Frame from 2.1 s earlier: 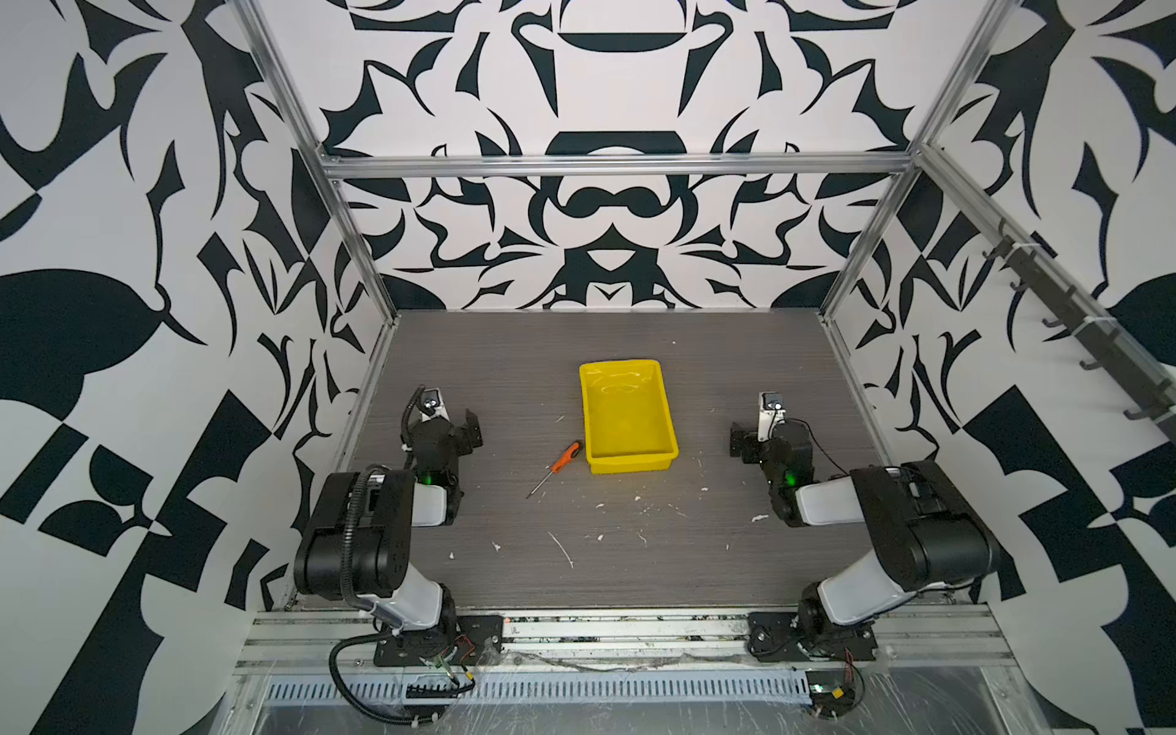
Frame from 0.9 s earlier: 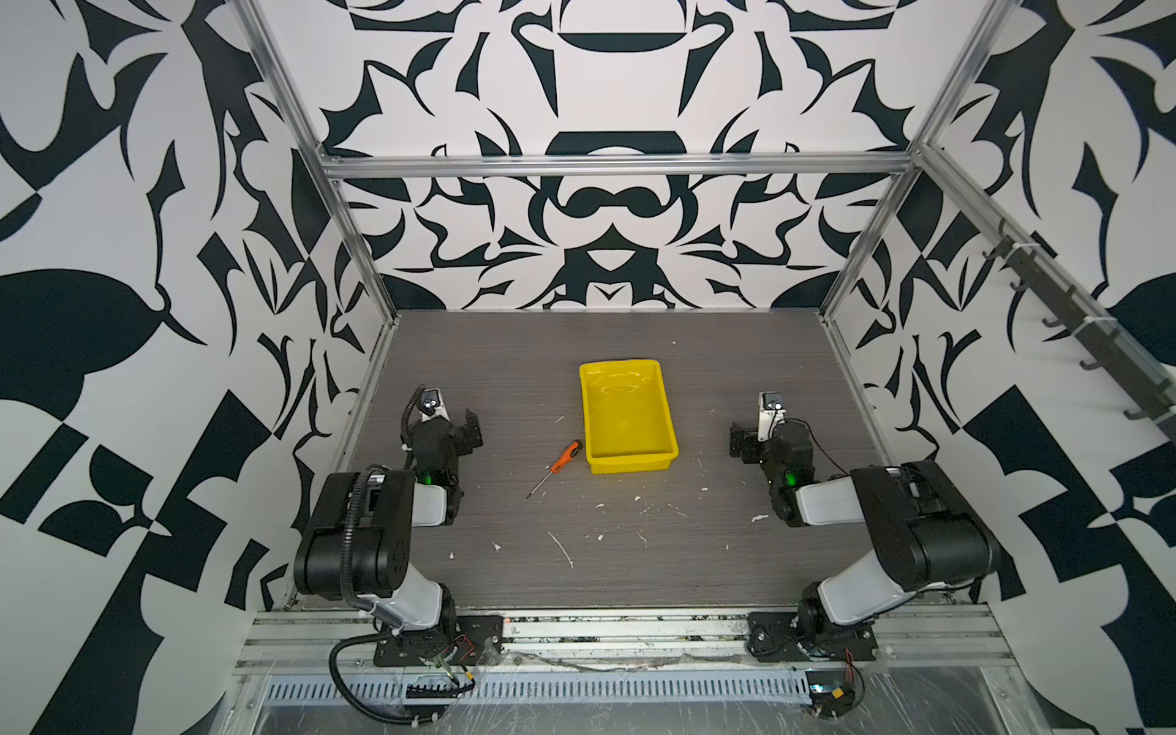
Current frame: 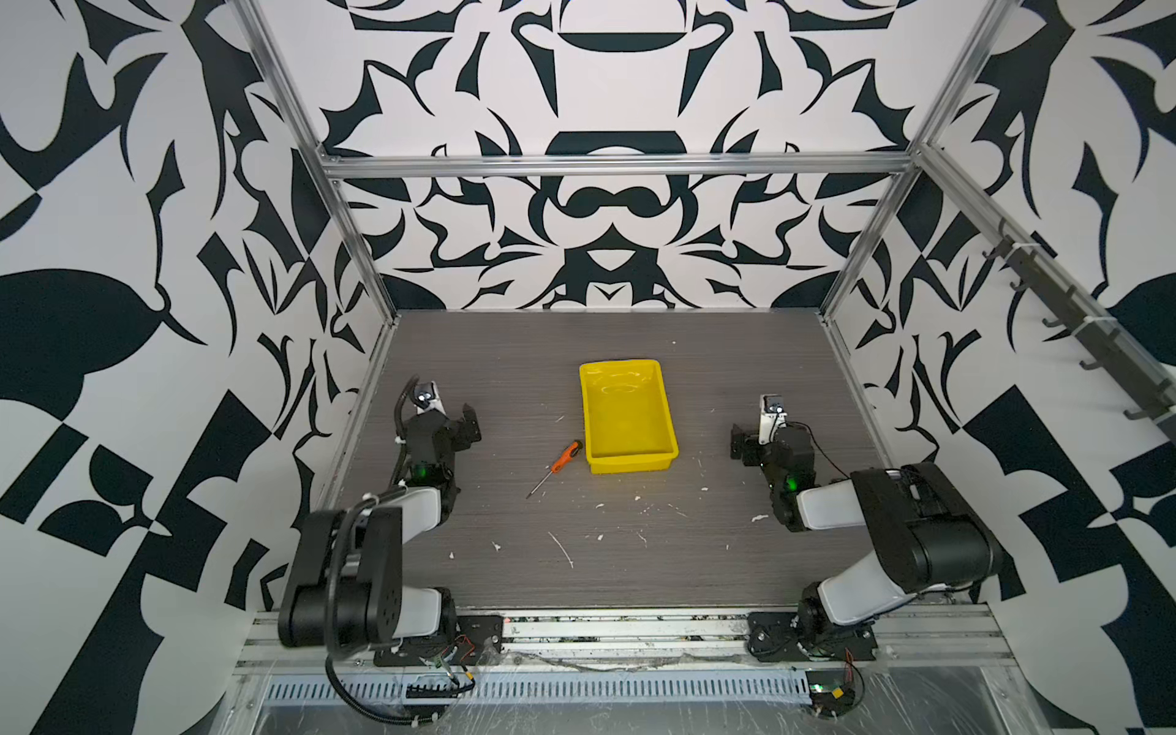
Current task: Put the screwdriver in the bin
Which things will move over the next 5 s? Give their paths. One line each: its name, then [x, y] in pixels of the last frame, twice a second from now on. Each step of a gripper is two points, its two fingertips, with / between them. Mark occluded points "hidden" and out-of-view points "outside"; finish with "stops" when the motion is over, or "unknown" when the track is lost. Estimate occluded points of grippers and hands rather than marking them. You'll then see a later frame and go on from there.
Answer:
left gripper: [424, 402]/[467, 404] [412, 387]/[454, 389] [427, 380]/[469, 383] [484, 396]/[514, 406] [548, 435]/[557, 458] [554, 437]/[558, 459] [559, 433]/[560, 456] [563, 429]/[569, 453] [558, 435]/[569, 456] [557, 441]/[571, 458] [555, 448]/[573, 465]
right gripper: [735, 424]/[777, 419] [754, 384]/[795, 386] [752, 398]/[791, 402] [734, 425]/[769, 428] [718, 430]/[750, 430] stops

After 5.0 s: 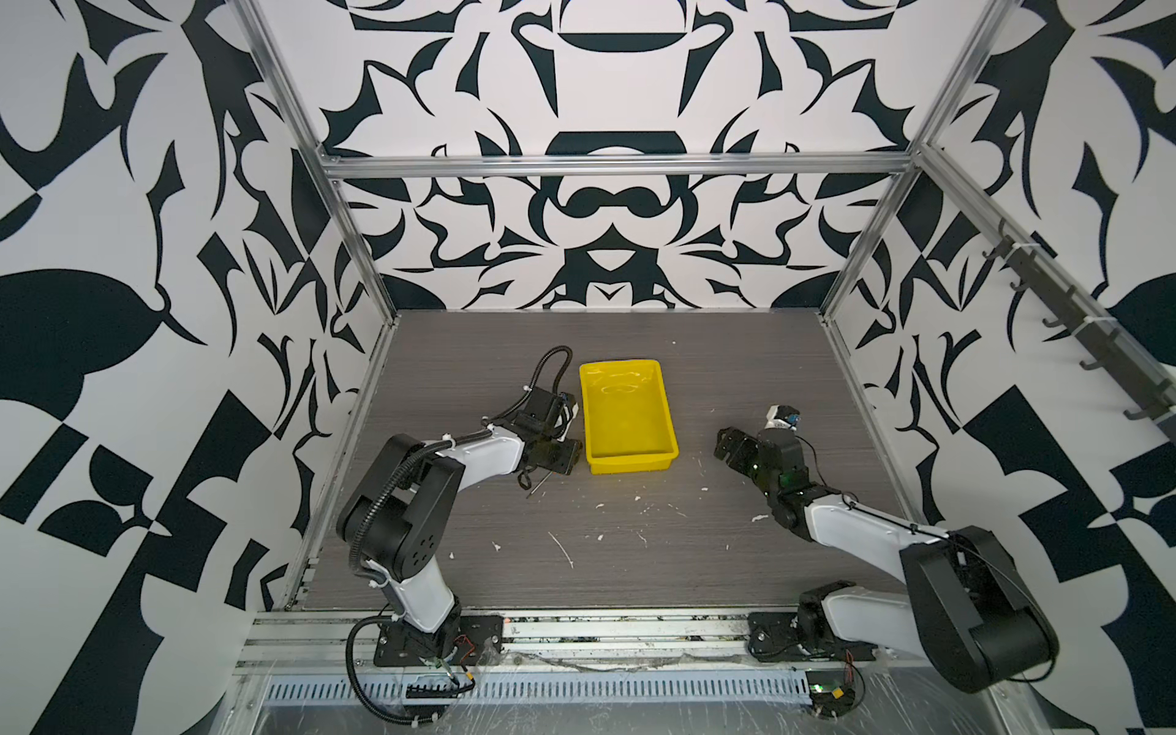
orange-handled screwdriver: [557, 465] [557, 467] [557, 470] [549, 463] [561, 443] [614, 410] [623, 417] stops
left gripper: [555, 448]/[573, 465] [555, 450]/[575, 465] [557, 456]/[570, 461] [550, 448]/[563, 453] [561, 426]/[574, 430] [609, 392]/[622, 392] [617, 398]/[630, 398] [615, 404]/[629, 404] [609, 400]/[631, 400] [589, 378]/[612, 388] [507, 422]/[539, 429]

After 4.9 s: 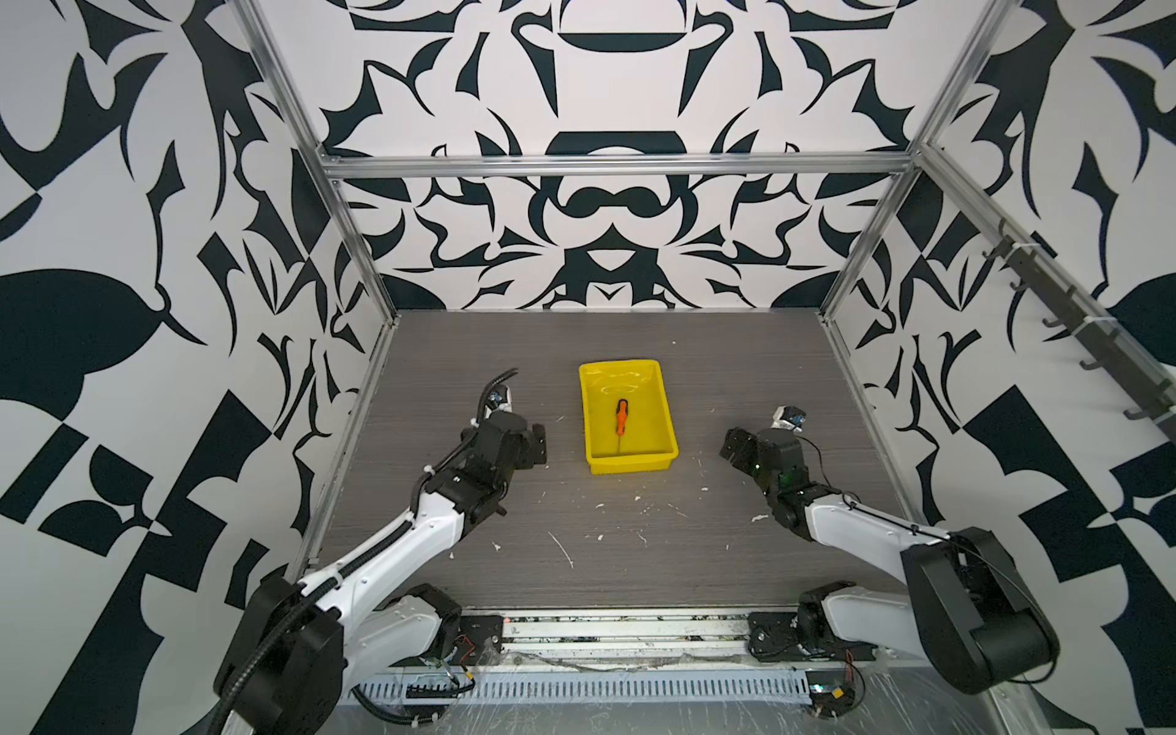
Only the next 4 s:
left gripper: [511, 421]/[542, 428] [479, 430]/[521, 437] [462, 430]/[506, 433] [463, 434]/[509, 437] [459, 423]/[503, 424] [434, 406]/[476, 406] [417, 426]/[459, 423] [415, 412]/[459, 410] [424, 408]/[467, 408]
right gripper: [728, 430]/[759, 432] [760, 405]/[799, 413] [750, 417]/[796, 417] stops

